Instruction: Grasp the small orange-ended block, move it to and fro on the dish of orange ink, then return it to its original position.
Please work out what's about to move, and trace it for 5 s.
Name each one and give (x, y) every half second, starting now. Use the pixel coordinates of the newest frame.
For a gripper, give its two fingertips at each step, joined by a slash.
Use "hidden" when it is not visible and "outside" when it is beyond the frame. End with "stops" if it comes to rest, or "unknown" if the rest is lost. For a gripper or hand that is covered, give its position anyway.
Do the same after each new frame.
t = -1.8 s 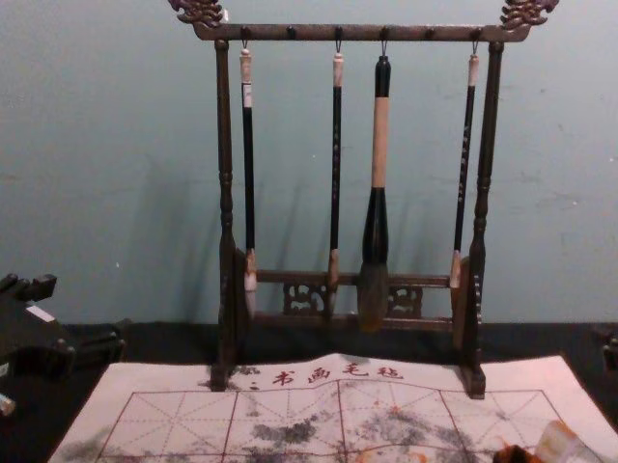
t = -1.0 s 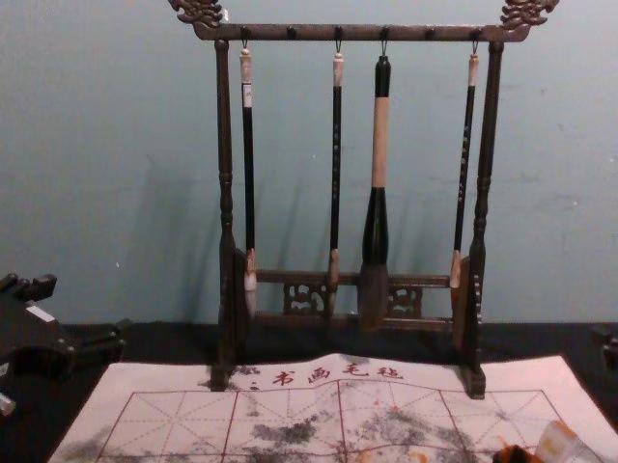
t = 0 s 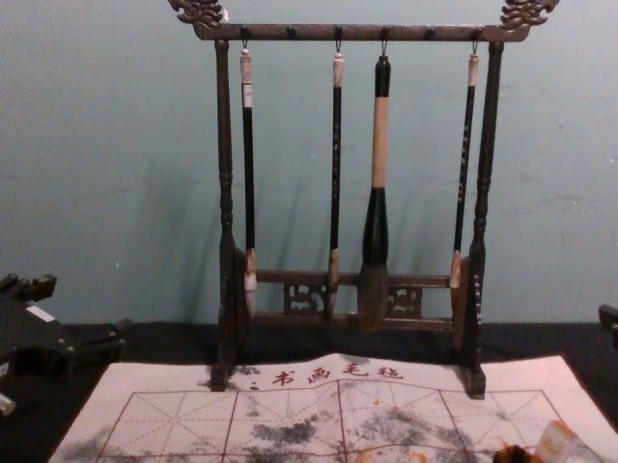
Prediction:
right gripper: (615, 342)/(603, 314) (616, 358)/(600, 330) (605, 421)/(578, 395) (588, 457)/(560, 440) (564, 459)/(577, 435) (543, 455)/(597, 422) (538, 458)/(591, 425) (532, 459)/(588, 427) (533, 459)/(588, 427) (535, 458)/(586, 427) (544, 452)/(577, 430)

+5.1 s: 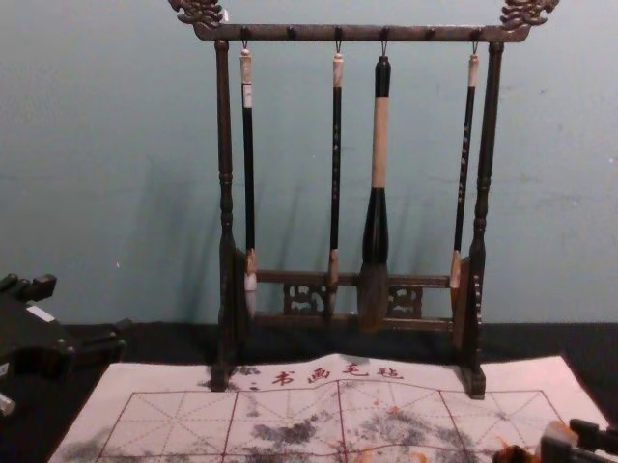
orange and white ink block: (550, 449) (554, 449) (552, 449) (548, 448) (545, 438) (548, 415) (542, 376) (496, 377) (458, 399) (424, 424) (390, 448)
right gripper: (546, 450)/(575, 431) (558, 449)/(578, 434) (556, 450)/(575, 436) (552, 447)/(571, 433) (553, 428)/(571, 414) (560, 397)/(579, 385) (554, 357)/(574, 347) (507, 358)/(526, 349) (467, 385)/(485, 373) (432, 415)/(447, 400) (396, 445)/(409, 427)

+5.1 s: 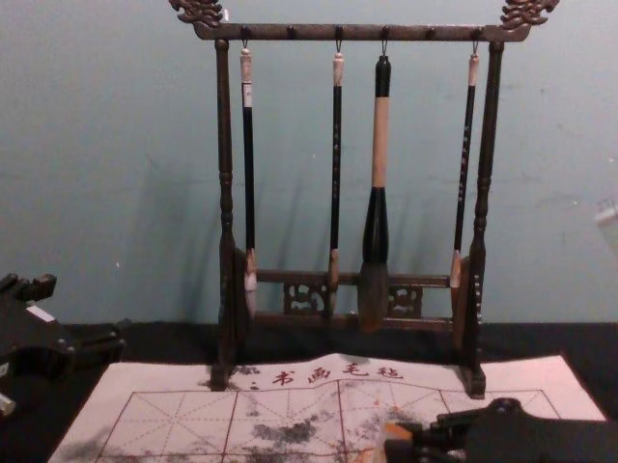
orange and white ink block: (383, 453) (365, 457) (348, 452) (375, 444) (414, 449) (413, 454) (400, 457) (401, 457) (416, 454) (432, 451) (417, 450)
right gripper: (389, 451)/(402, 432) (366, 459)/(381, 445) (352, 454)/(369, 434) (383, 444)/(400, 422) (423, 447)/(438, 424) (413, 458)/(429, 441) (401, 461)/(414, 450) (407, 460)/(420, 446) (426, 456)/(440, 438) (444, 451)/(461, 429) (431, 451)/(447, 428)

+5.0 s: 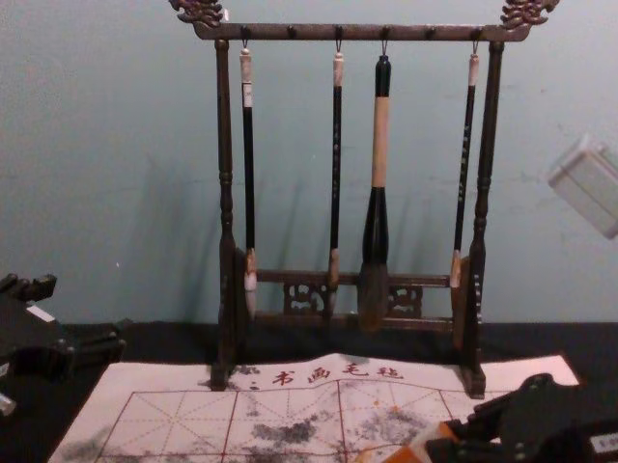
orange and white ink block: (417, 450) (407, 454) (389, 458) (404, 457) (419, 456) hidden hidden (396, 456) (400, 450) (410, 438) (440, 412)
right gripper: (431, 451)/(447, 428) (411, 461)/(430, 440) (403, 461)/(412, 453) (413, 461)/(426, 449) (423, 461)/(440, 444) (428, 461)/(441, 455) (413, 461)/(423, 454) (403, 460)/(416, 445) (413, 452)/(431, 430) (430, 437)/(449, 414) (462, 409)/(483, 387)

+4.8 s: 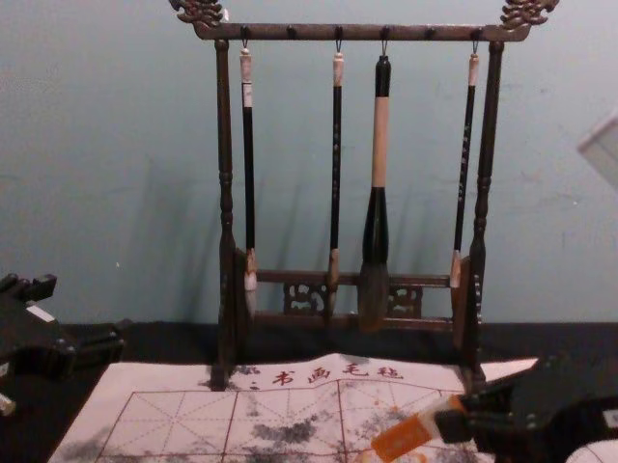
orange and white ink block: (419, 428) (472, 386) (528, 353) (569, 386) (572, 427) (569, 445) (567, 451) (556, 451) (548, 449) (542, 449) (538, 449)
right gripper: (439, 425)/(460, 403) (497, 384)/(518, 364) (557, 352)/(578, 332) (597, 386)/(612, 364) (598, 426)/(615, 404) (590, 445)/(609, 424) (581, 454)/(601, 433) (565, 454)/(585, 433) (555, 450)/(573, 429) (550, 448)/(567, 427) (546, 449)/(563, 427)

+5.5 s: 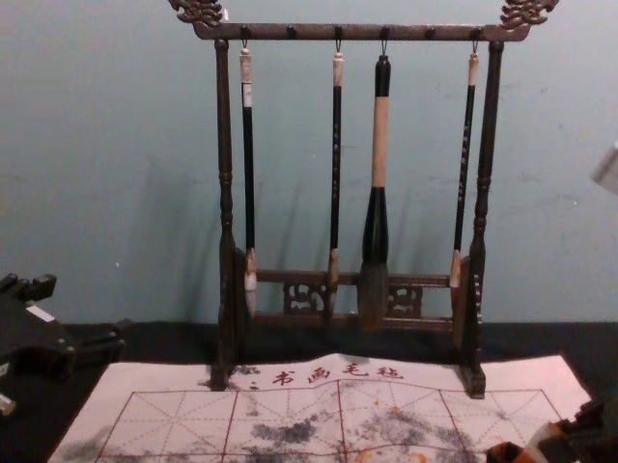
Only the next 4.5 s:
orange and white ink block: (535, 449) (542, 450) (549, 451) stops
right gripper: (543, 450)/(559, 427) (540, 456)/(553, 424) (552, 461)/(554, 417) (536, 415)/(560, 366) (561, 384)/(584, 345) outside outside outside (616, 410)/(614, 388) outside

